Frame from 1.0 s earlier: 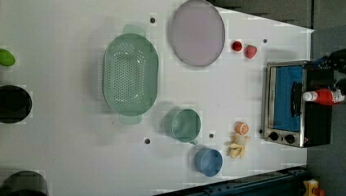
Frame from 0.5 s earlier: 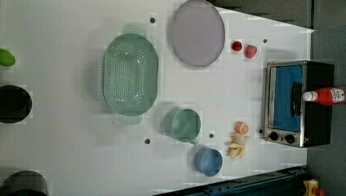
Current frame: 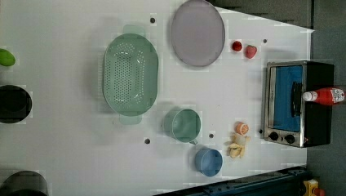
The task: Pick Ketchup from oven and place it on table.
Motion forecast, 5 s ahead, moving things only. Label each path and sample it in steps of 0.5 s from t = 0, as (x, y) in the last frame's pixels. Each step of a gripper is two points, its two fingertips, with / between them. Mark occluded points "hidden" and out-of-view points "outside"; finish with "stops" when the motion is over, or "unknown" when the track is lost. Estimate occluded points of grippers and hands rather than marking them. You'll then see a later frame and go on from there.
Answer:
red ketchup bottle: (325, 96) (325, 96) (325, 96) (325, 97) (324, 100) (325, 99) (329, 98) (332, 88) (307, 89) (281, 90) (253, 97)
black robot gripper: outside outside outside (331, 87)/(331, 110) (331, 89)/(331, 110) (330, 90)/(331, 109) (330, 92)/(330, 111) outside outside outside (245, 82)/(265, 97)

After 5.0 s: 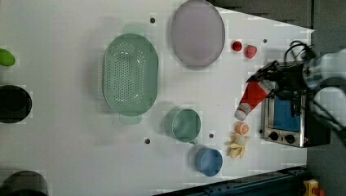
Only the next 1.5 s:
red ketchup bottle: (255, 97) (235, 104) (223, 109) (225, 109)
black robot gripper: (246, 82)/(267, 96) (229, 91)/(245, 105) (221, 96)/(236, 111) (237, 86)/(251, 105)

